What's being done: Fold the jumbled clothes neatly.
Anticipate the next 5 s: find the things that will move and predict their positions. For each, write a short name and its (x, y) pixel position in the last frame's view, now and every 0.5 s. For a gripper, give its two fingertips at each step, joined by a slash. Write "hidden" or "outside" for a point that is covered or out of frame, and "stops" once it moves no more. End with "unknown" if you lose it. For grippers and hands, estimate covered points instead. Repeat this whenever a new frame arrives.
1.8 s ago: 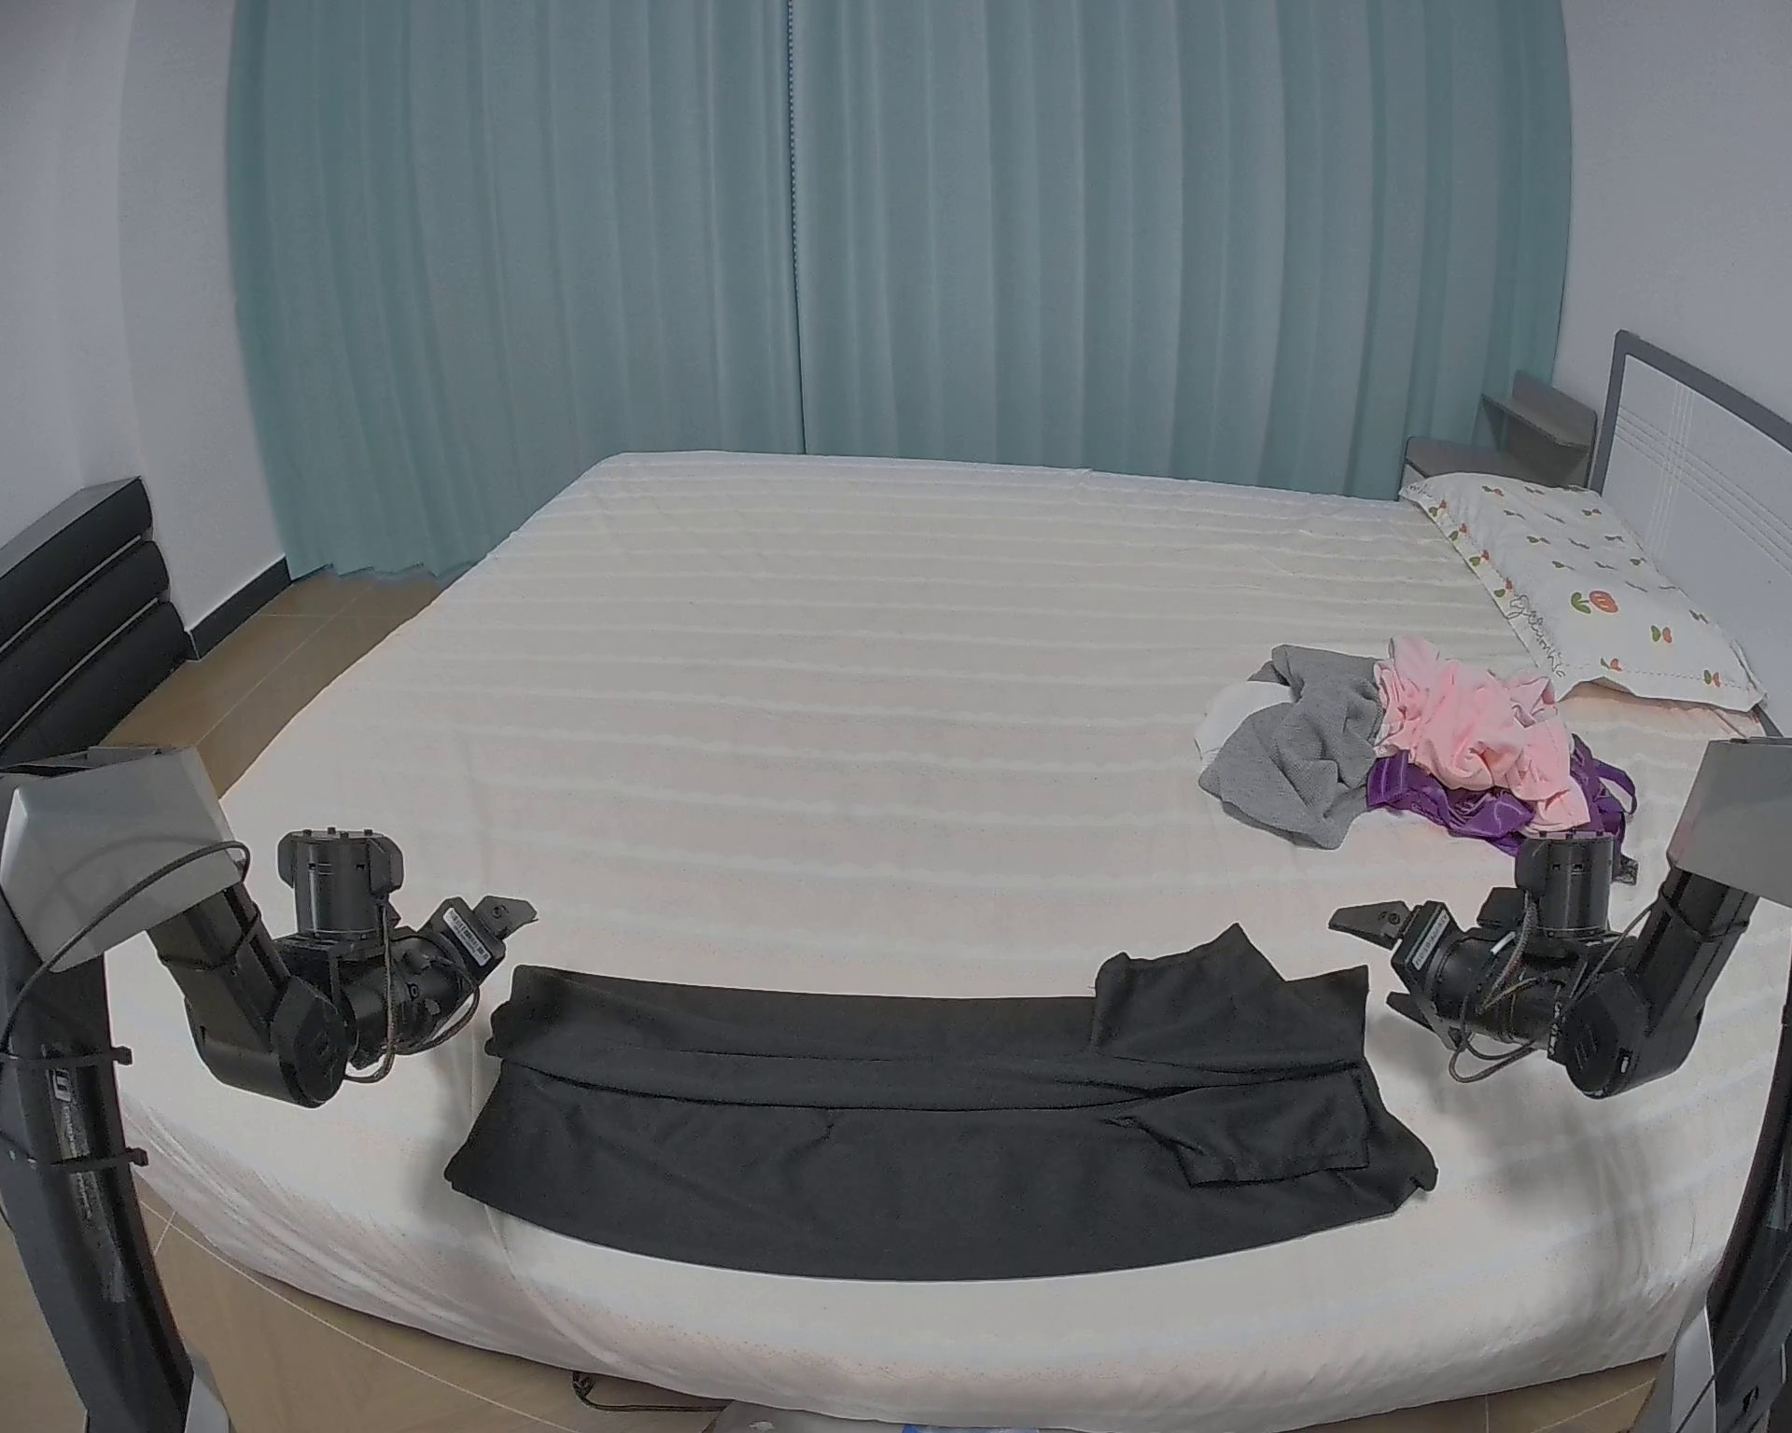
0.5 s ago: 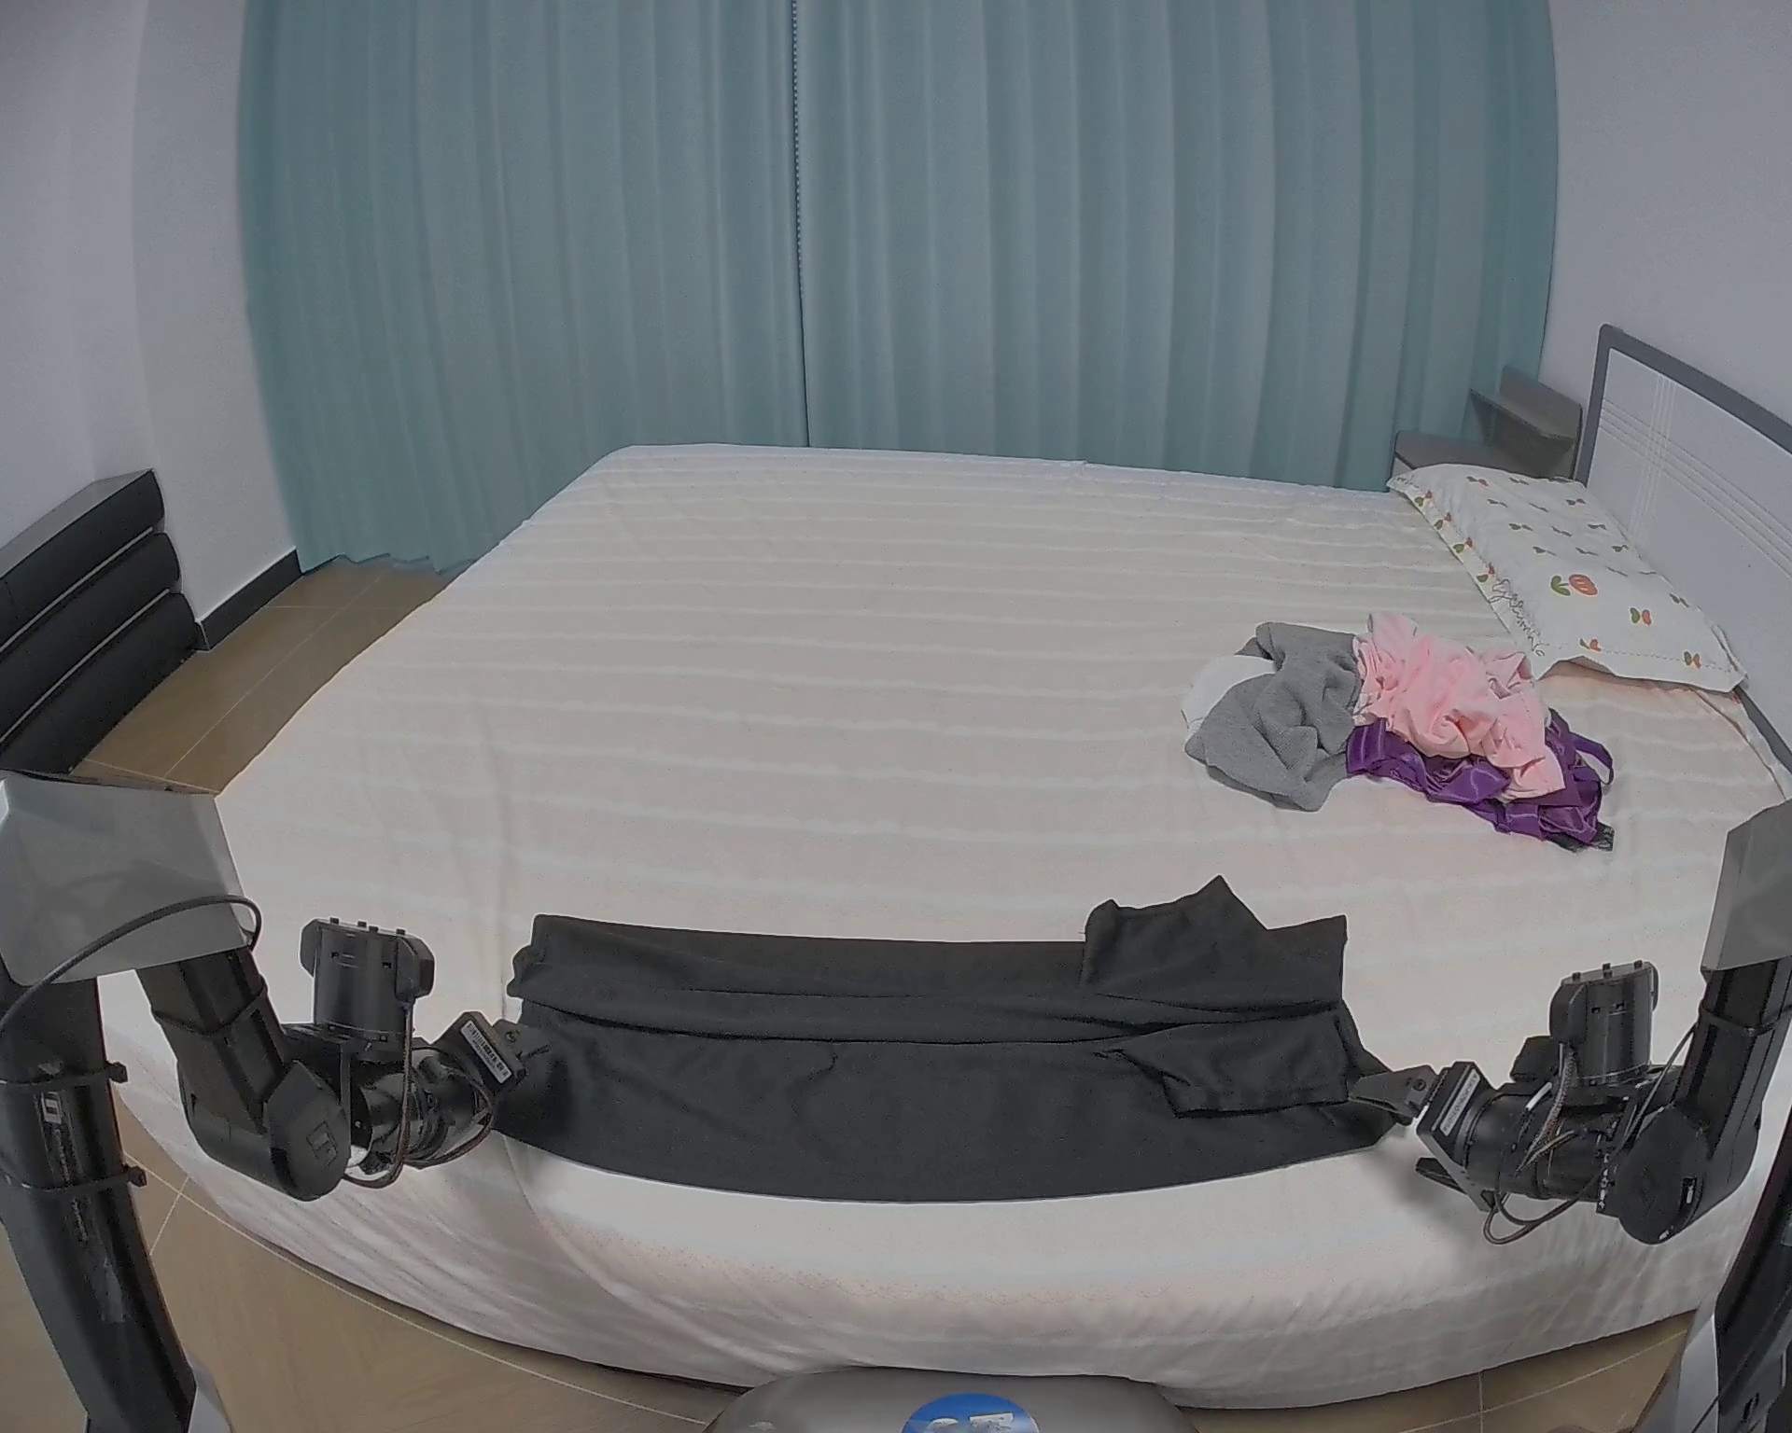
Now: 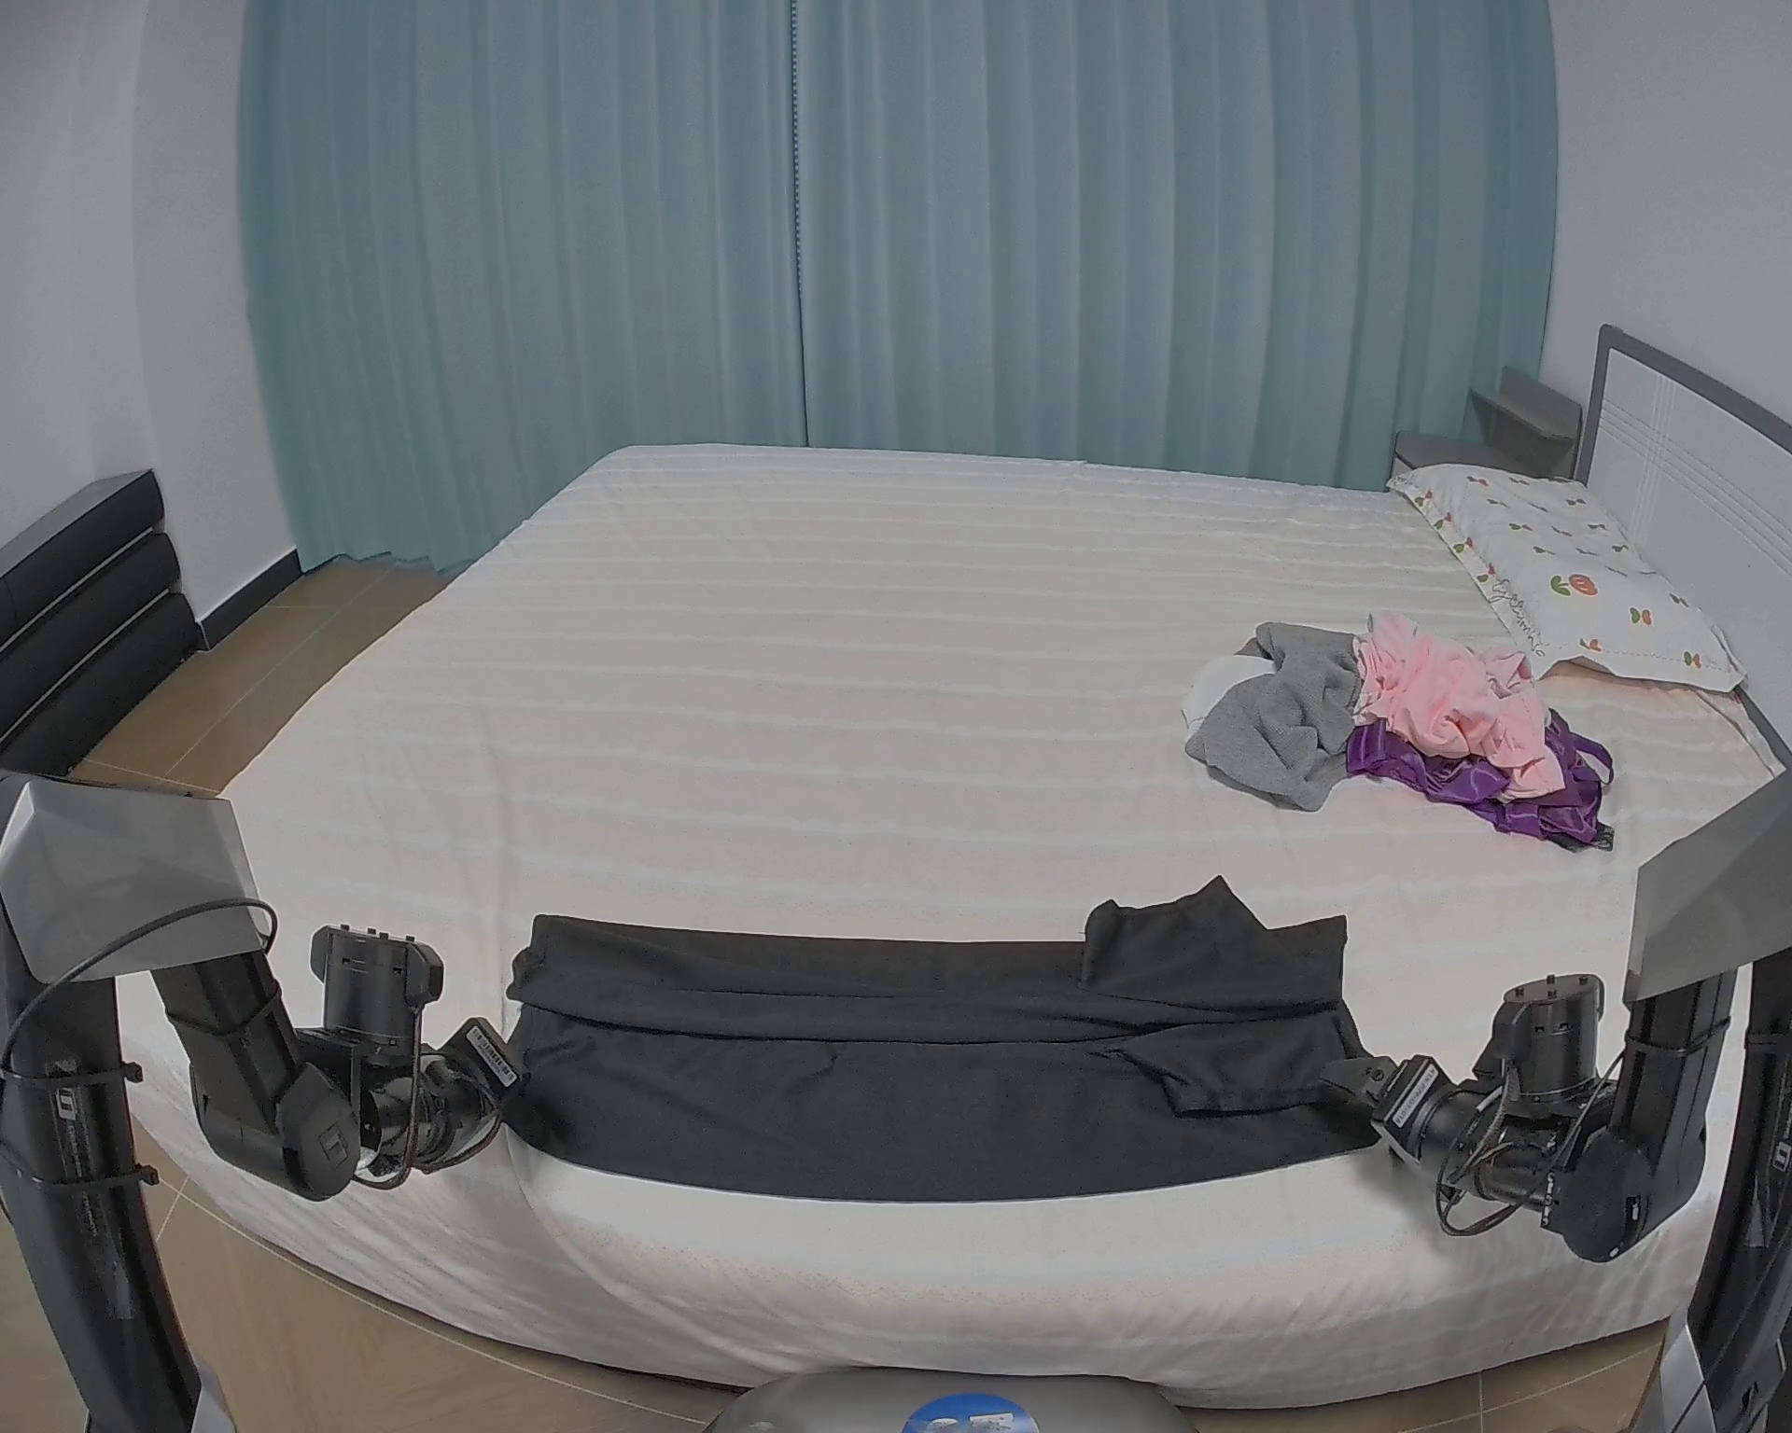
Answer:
black short-sleeved shirt: (946, 1055) (946, 1055) (952, 1064) (958, 1072) (960, 1080) (960, 1084) (960, 1086) (976, 1088) (1002, 1106) (1008, 1134) (1008, 1134)
robot's left gripper: (507, 1084)/(513, 1079) (505, 1083)/(511, 1078) (493, 1064)/(499, 1059) (482, 1094)/(489, 1090) (475, 1097)/(482, 1092) (432, 1127)/(527, 1065) (429, 1028)/(511, 943) (433, 1034)/(512, 947) (474, 1046)/(562, 964) (514, 1069)/(607, 996) (546, 1032)/(551, 1027)
robot's right gripper: (1330, 1075)/(1396, 1147) (1360, 1115)/(1364, 1119) (1384, 1143)/(1388, 1148) (1388, 1168)/(1392, 1172) (1398, 1169)/(1403, 1173) (1368, 1110)/(1444, 1169) (1416, 1017)/(1479, 1090) (1410, 1020)/(1469, 1095) (1404, 1020)/(1464, 1095) (1396, 1030)/(1457, 1104) (1390, 1032)/(1451, 1105)

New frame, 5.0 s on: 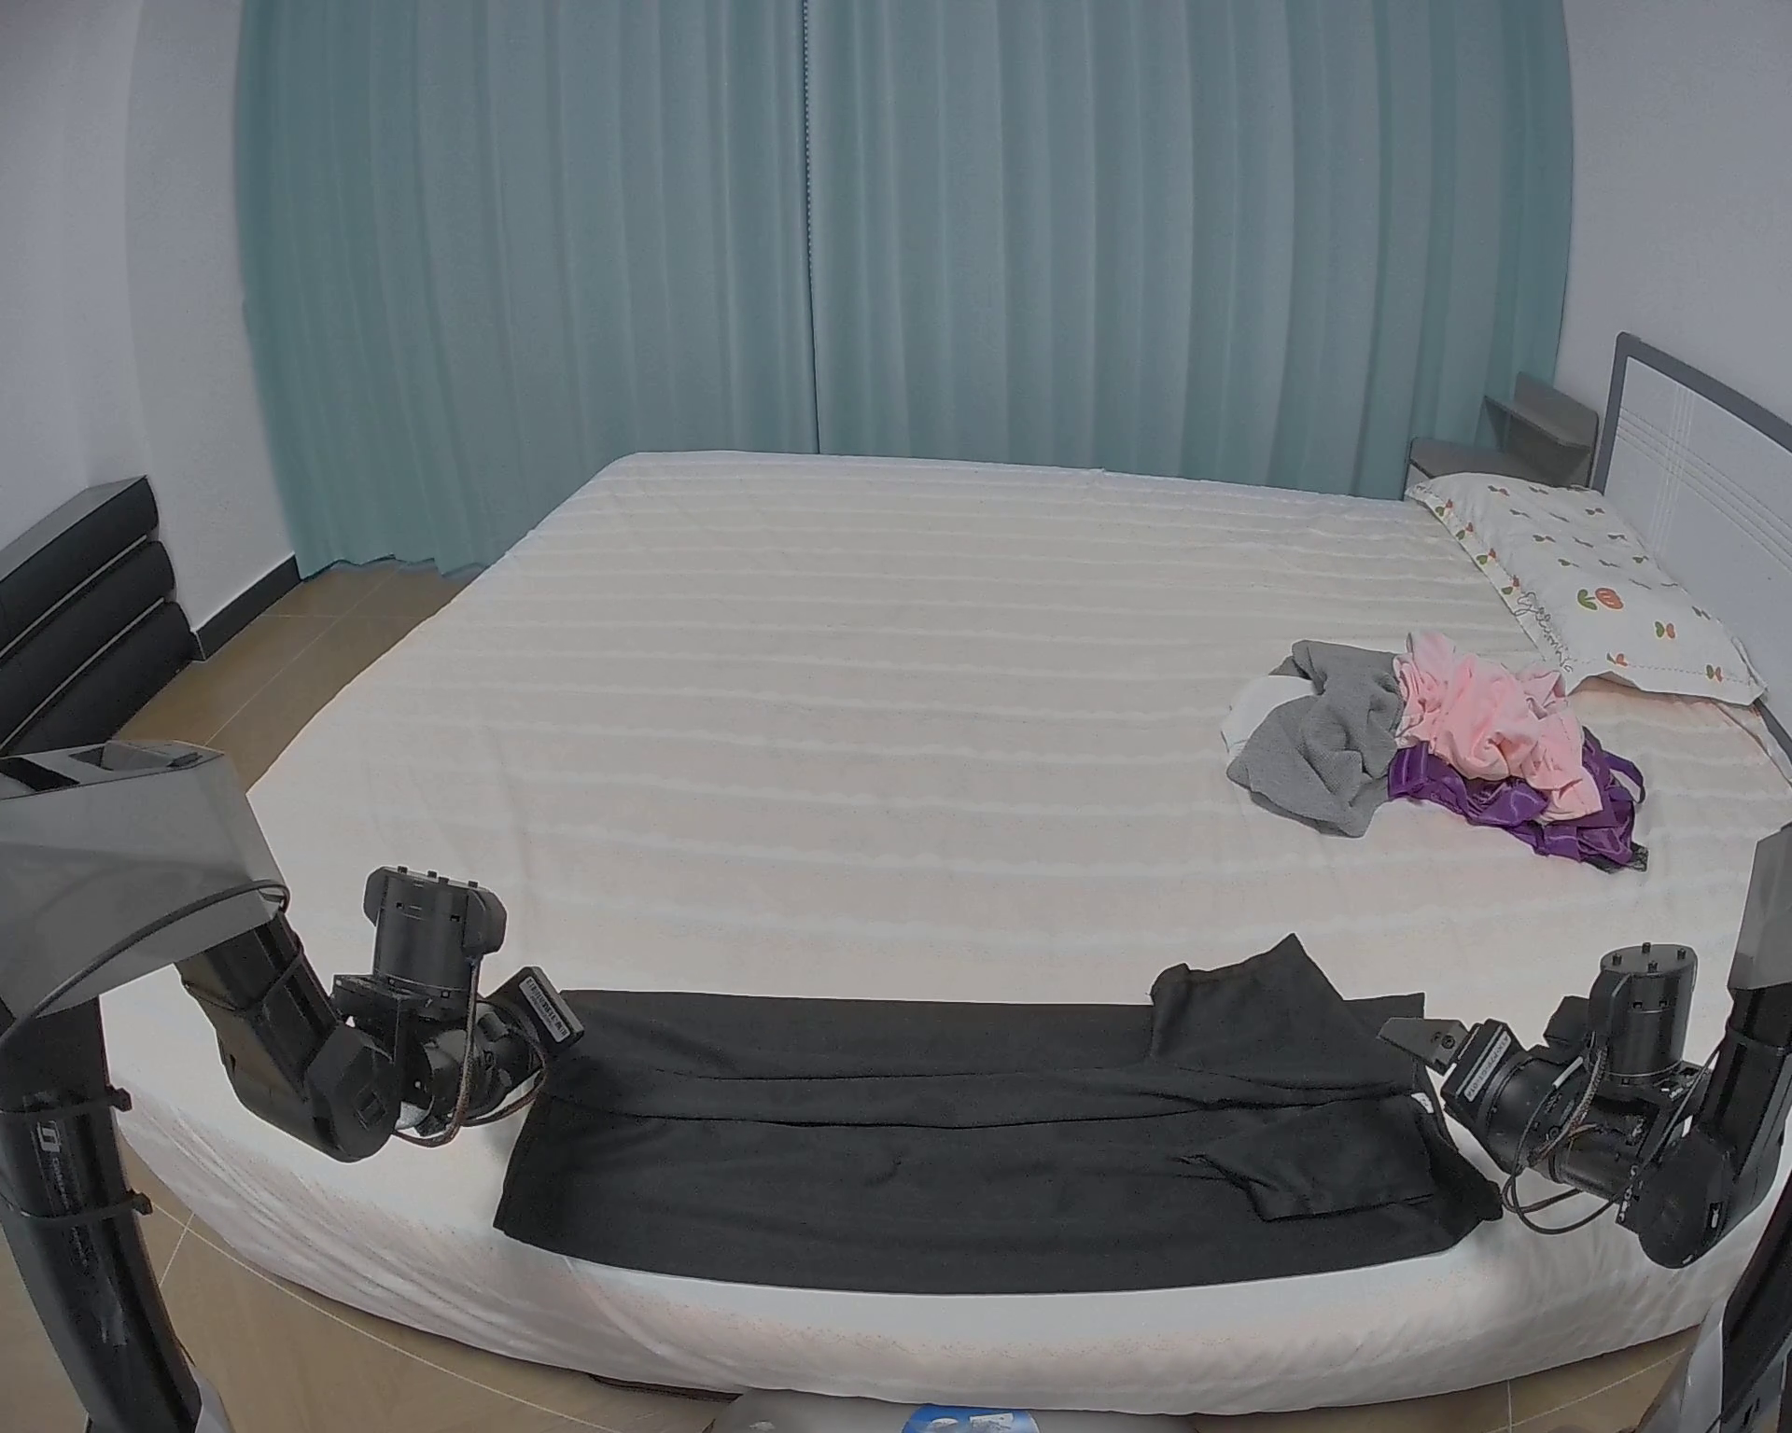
robot's left gripper: (546, 1032)/(551, 1027) (520, 998)/(525, 994) (514, 988)/(520, 984) stops
robot's right gripper: (1390, 1032)/(1451, 1105) (1368, 986)/(1429, 1060) (1304, 996)/(1378, 1073) (1321, 987)/(1399, 1065) (1336, 975)/(1412, 1055) (1285, 966)/(1371, 1023) (1288, 984)/(1373, 1025) (1340, 1022)/(1345, 1023) (1376, 1020)/(1380, 1022) (1411, 1054)/(1415, 1057) (1402, 1066)/(1439, 1090)

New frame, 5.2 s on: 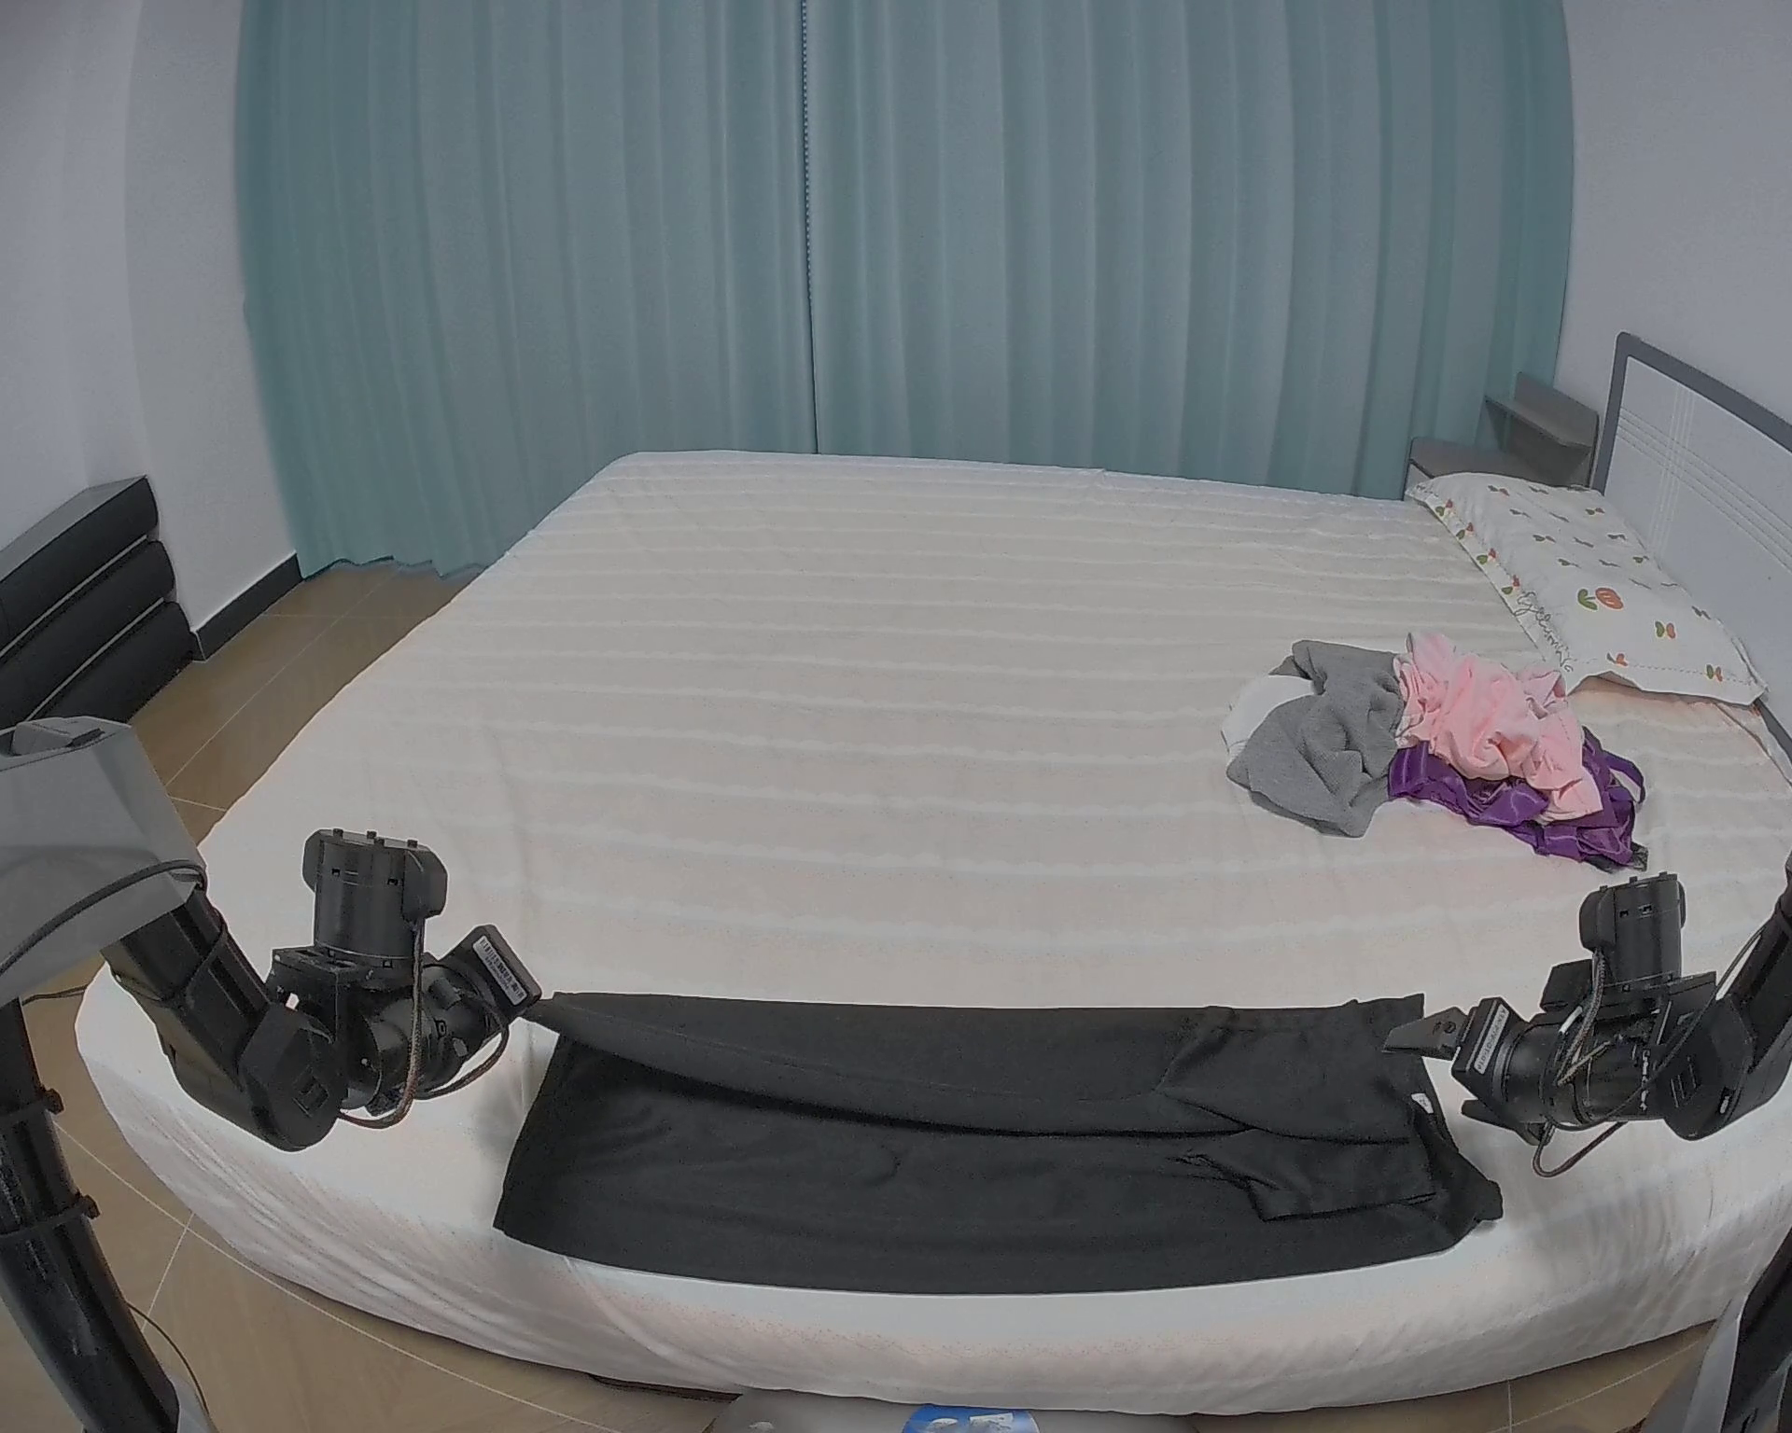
black short-sleeved shirt: (994, 1139) (994, 1139) (994, 1139) (993, 1122) (991, 1106) (1000, 1103) (1010, 1101) (1012, 1104) (1009, 1108) (1008, 1108) (998, 1087)
robot's left gripper: (505, 990)/(510, 986) (506, 993)/(511, 988) (506, 991)/(511, 986) (505, 988)/(510, 984) (513, 893)/(518, 888) (539, 861)/(544, 857) (526, 839)/(531, 834) (569, 855)/(574, 851) (607, 897)/(690, 833) (638, 911)/(690, 875) (604, 862)/(608, 858)
robot's right gripper: (1392, 1045)/(1466, 1107) (1364, 1044)/(1435, 1130) (1363, 1088)/(1374, 1101) (1388, 1063)/(1392, 1068) (1417, 917)/(1420, 922) (1398, 857)/(1402, 863) (1405, 865)/(1408, 871) (1395, 879)/(1399, 885) (1382, 886)/(1385, 892) (1380, 885)/(1383, 890) (1378, 870)/(1381, 875)

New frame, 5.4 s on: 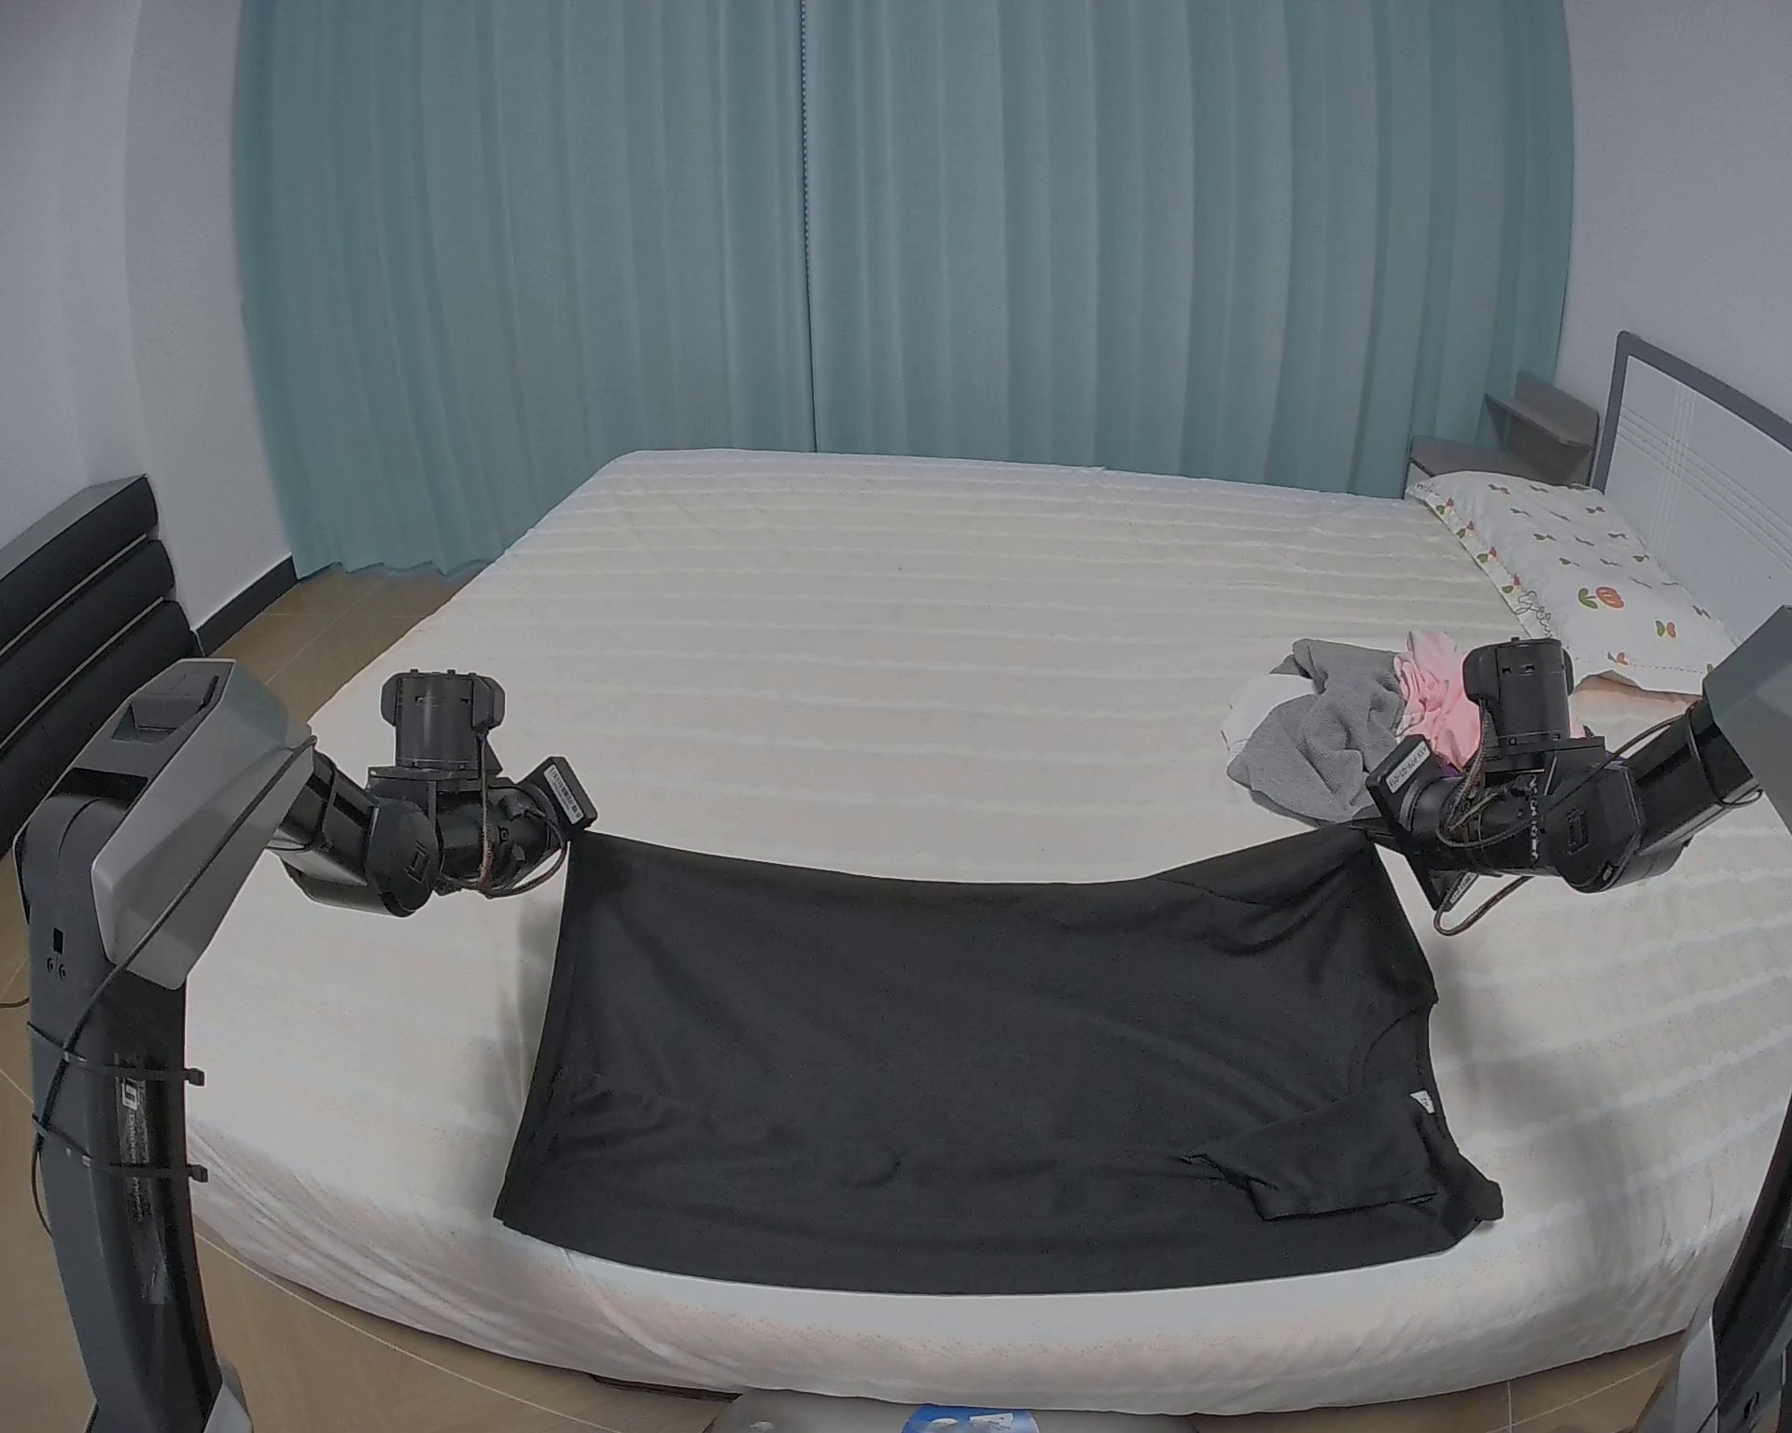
black short-sleeved shirt: (988, 1066) (983, 1064) (988, 1092) (991, 1125) stops
robot's left gripper: (576, 820)/(580, 816) (558, 815)/(563, 812) (541, 870)/(546, 867) (521, 946)/(526, 943) (506, 1015)/(511, 1012) (504, 1060)/(526, 1050) (480, 1021)/(569, 964) (561, 993)/(601, 968) (563, 978)/(568, 974) stops
robot's right gripper: (1360, 826)/(1363, 831) (1353, 824)/(1356, 829) (1377, 892)/(1381, 896) (1400, 975)/(1404, 980) (1411, 1044)/(1415, 1048) (1398, 1074)/(1408, 1082) (1375, 975)/(1445, 1049) (1361, 952)/(1427, 1027) (1374, 953)/(1435, 1027) (1390, 986)/(1399, 998) (1413, 986)/(1416, 991)

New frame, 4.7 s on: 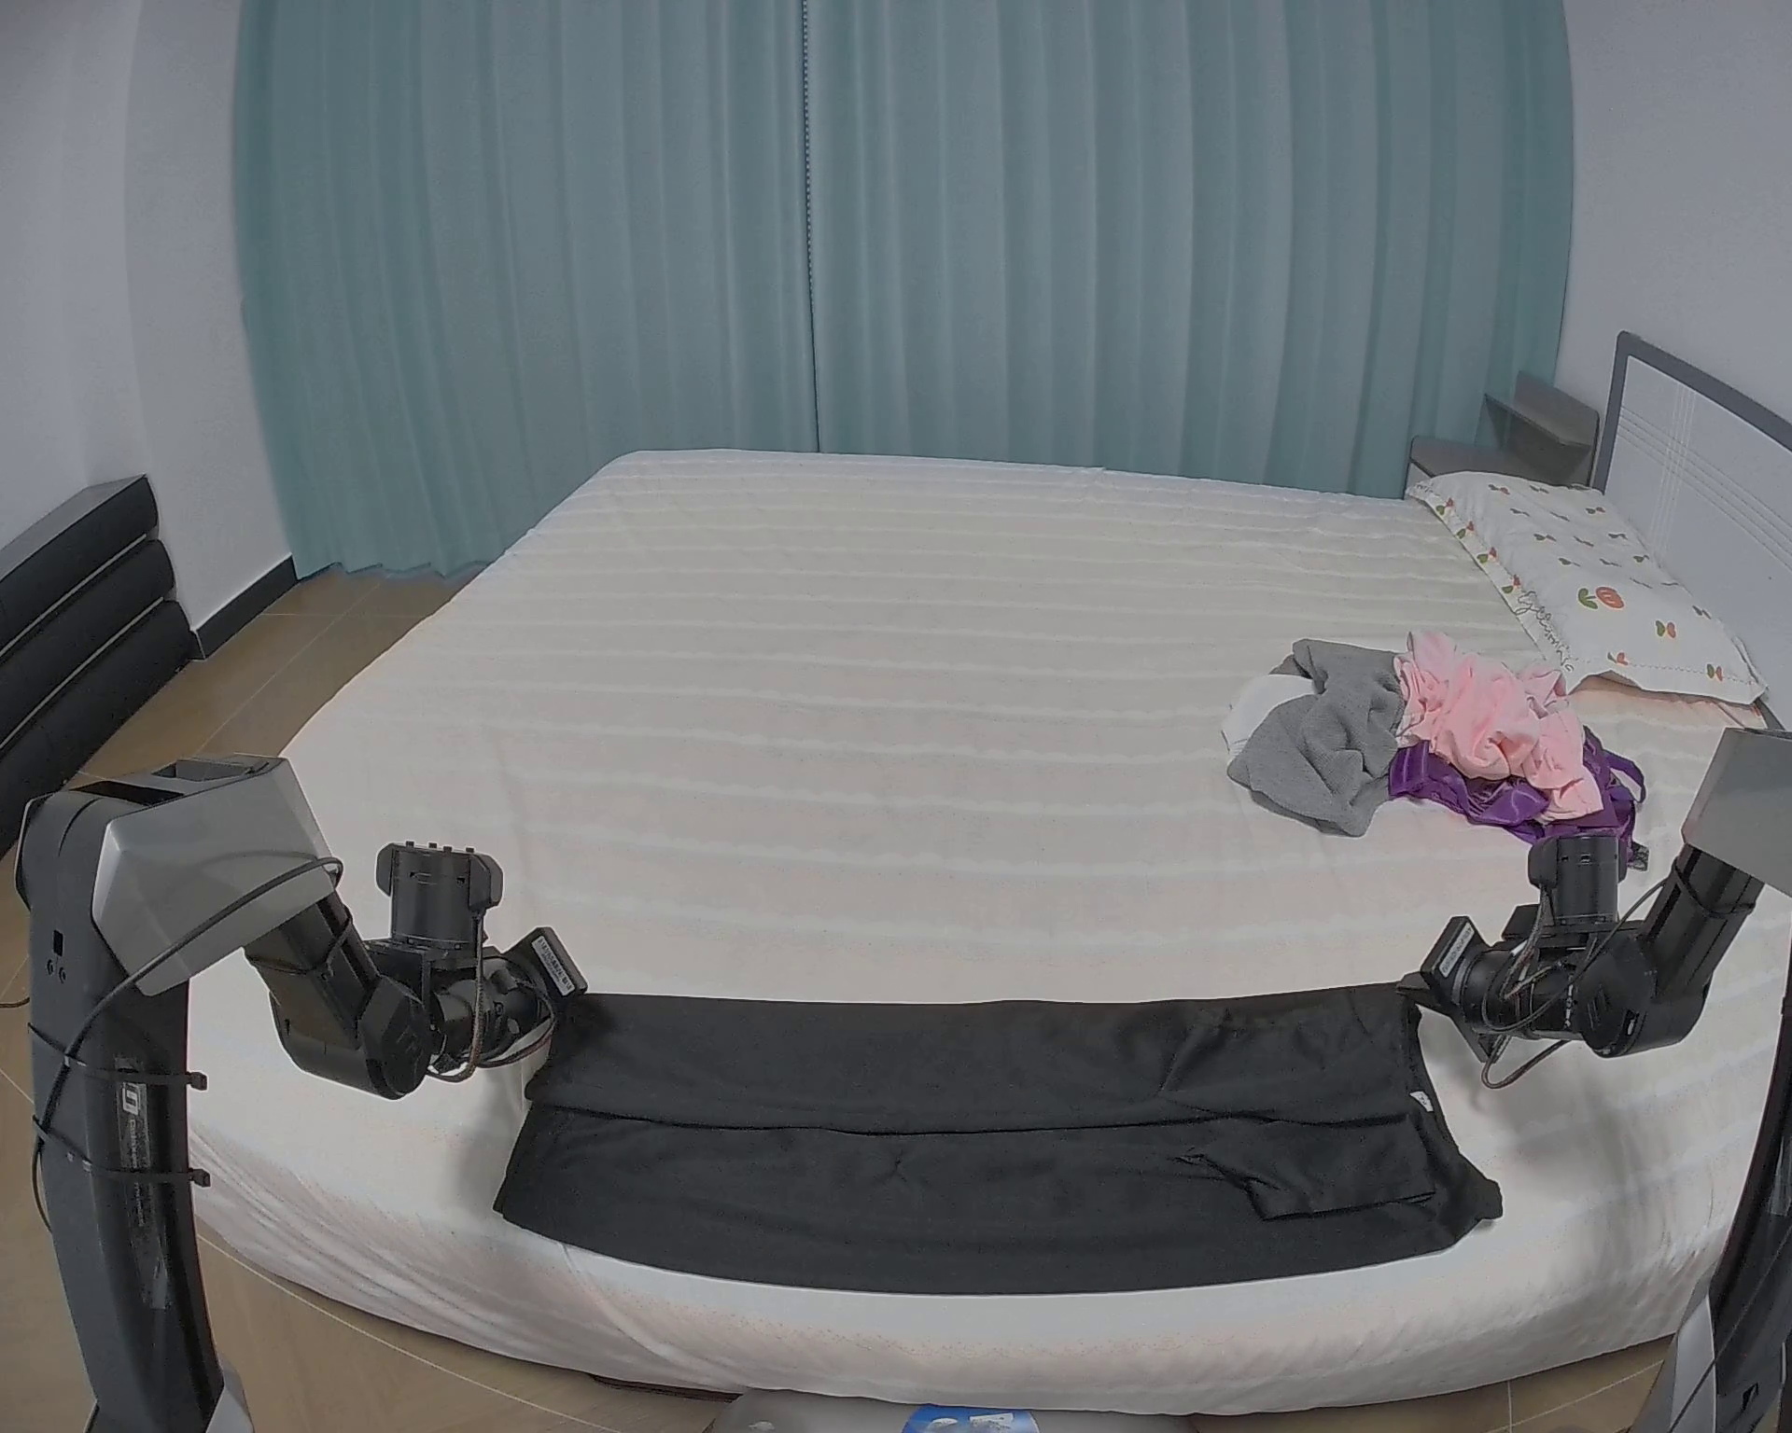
robot's left gripper: (558, 982)/(563, 979) (553, 987)/(567, 976) (513, 1006)/(587, 930) (497, 997)/(567, 918) stops
robot's right gripper: (1404, 988)/(1407, 992) (1410, 985)/(1419, 998) (1364, 898)/(1424, 977) (1190, 948)/(1290, 998) (1143, 1005)/(1256, 1021) (1195, 1005)/(1201, 1006) (1162, 985)/(1214, 989) (1251, 947)/(1348, 979) (1304, 966)/(1385, 1010) (1291, 995)/(1364, 1034) (1332, 1000)/(1337, 1003)

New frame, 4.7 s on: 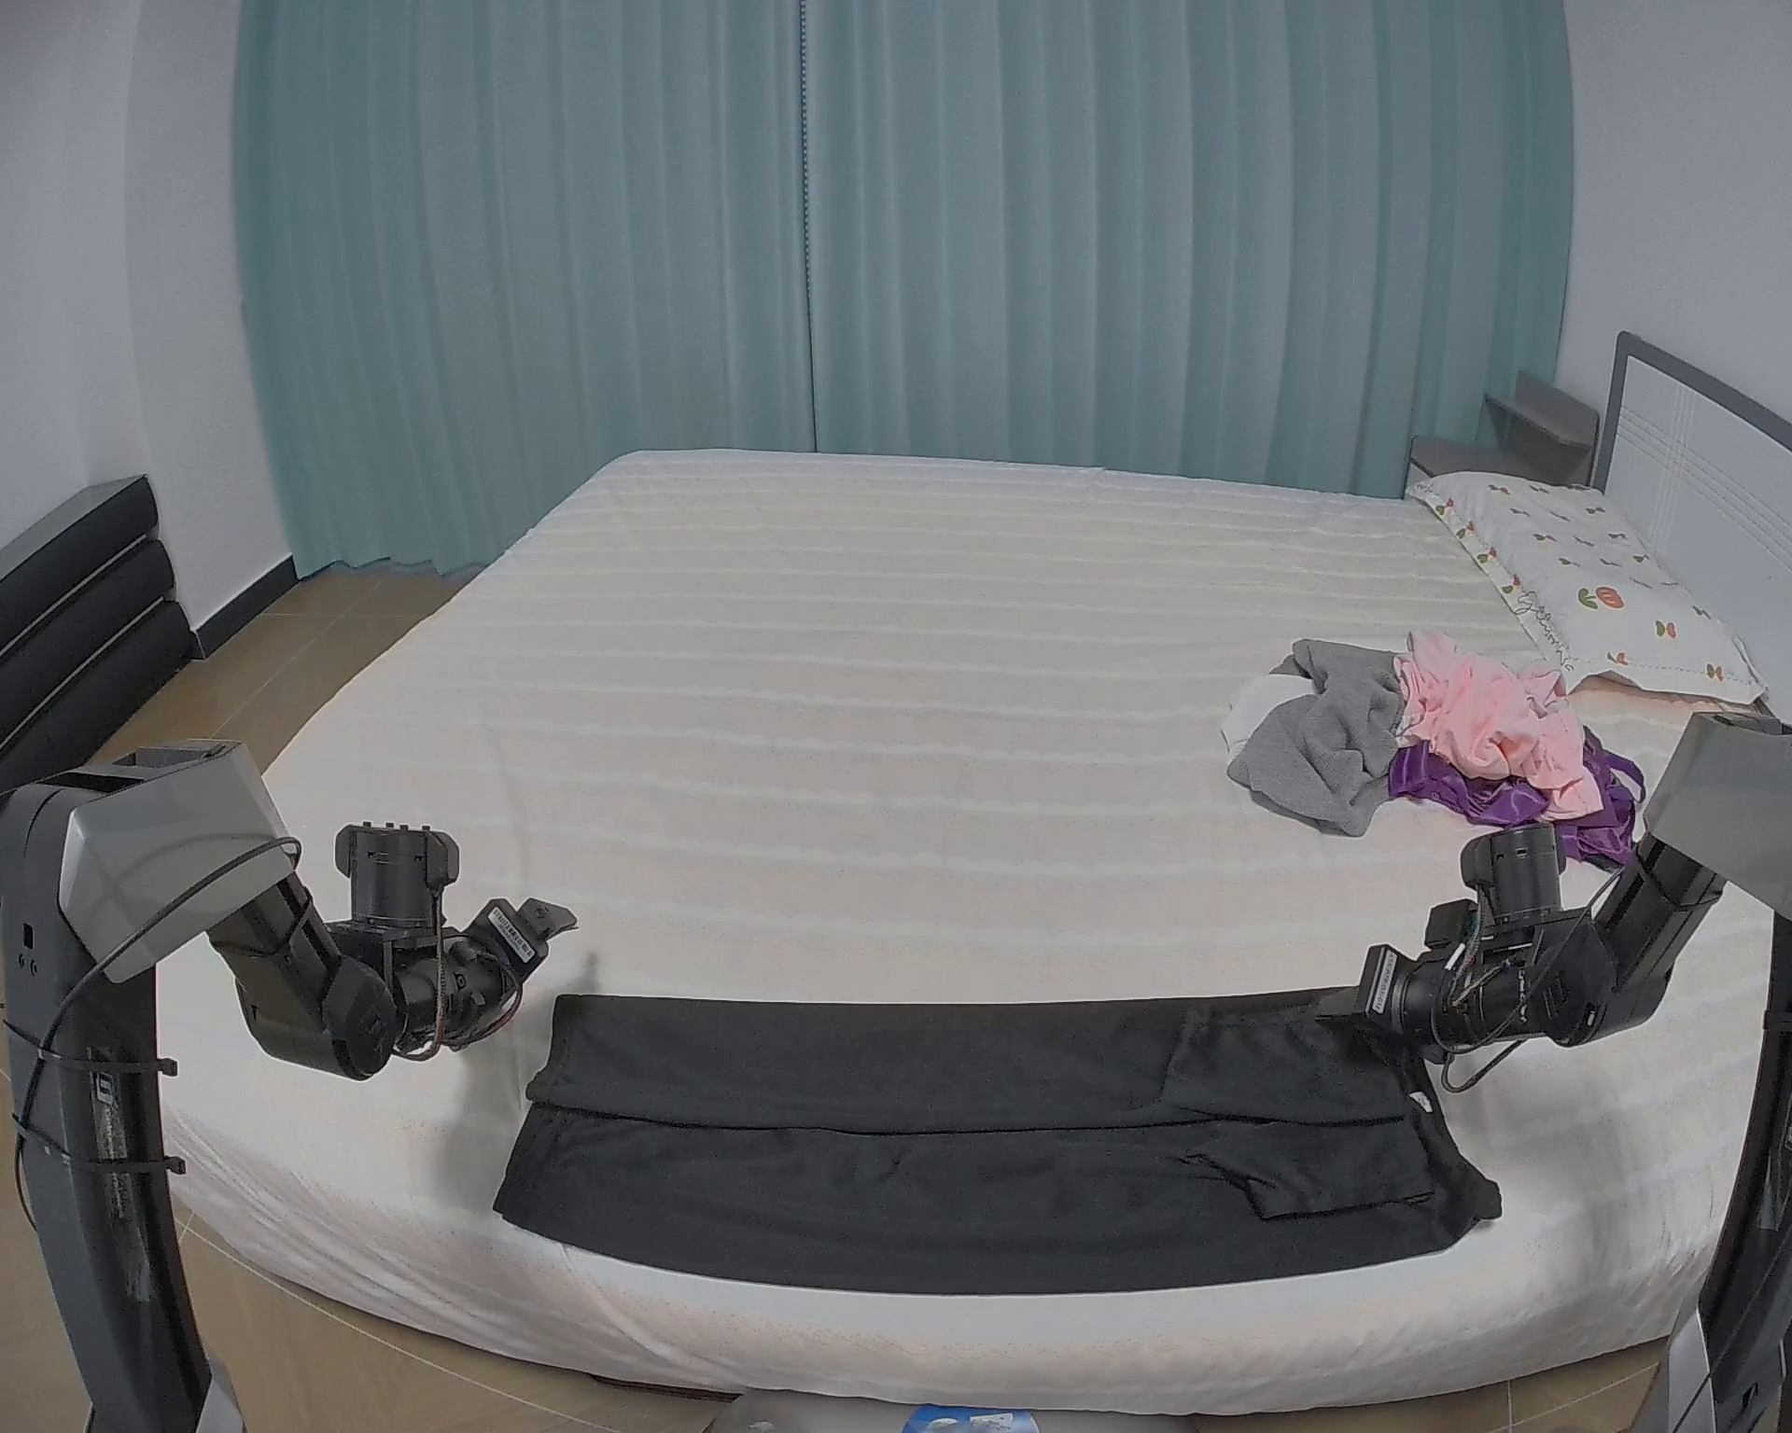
robot's right gripper: (1323, 1011)/(1340, 1021) (1335, 967)/(1339, 969) (1340, 987)/(1344, 990) (1314, 960)/(1375, 999) (1180, 953)/(1280, 982) (1159, 994)/(1227, 991) (1189, 981)/(1195, 980) (1141, 1008)/(1248, 996) (1192, 998)/(1198, 997) (1155, 987)/(1223, 982) (1242, 945)/(1338, 972)

